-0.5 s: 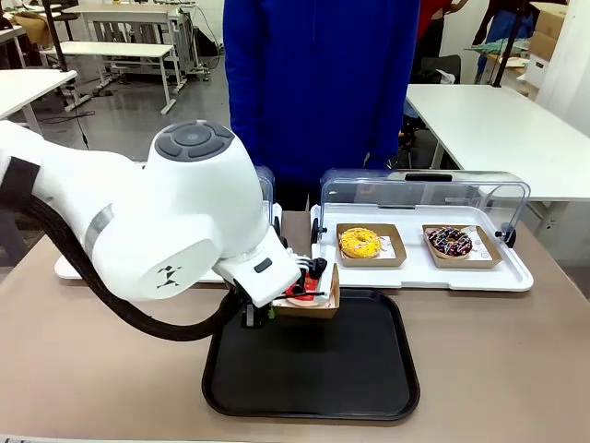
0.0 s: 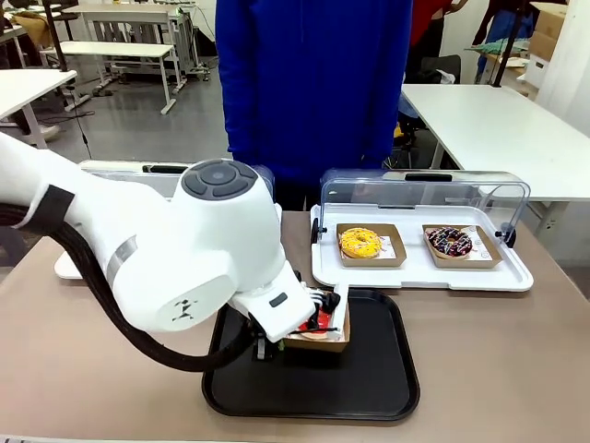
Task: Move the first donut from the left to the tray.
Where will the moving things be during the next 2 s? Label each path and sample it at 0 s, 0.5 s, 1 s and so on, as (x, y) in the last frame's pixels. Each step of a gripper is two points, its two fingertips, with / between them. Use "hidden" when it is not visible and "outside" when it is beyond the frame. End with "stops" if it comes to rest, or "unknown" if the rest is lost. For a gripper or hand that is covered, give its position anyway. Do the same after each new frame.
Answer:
red donut in cardboard box: (307, 318) (310, 337) (308, 332) stops
robot's left gripper: (280, 349)/(281, 348) (284, 374)/(284, 373) (285, 373)/(290, 330) (284, 344)/(289, 303) (280, 342)/(288, 293)

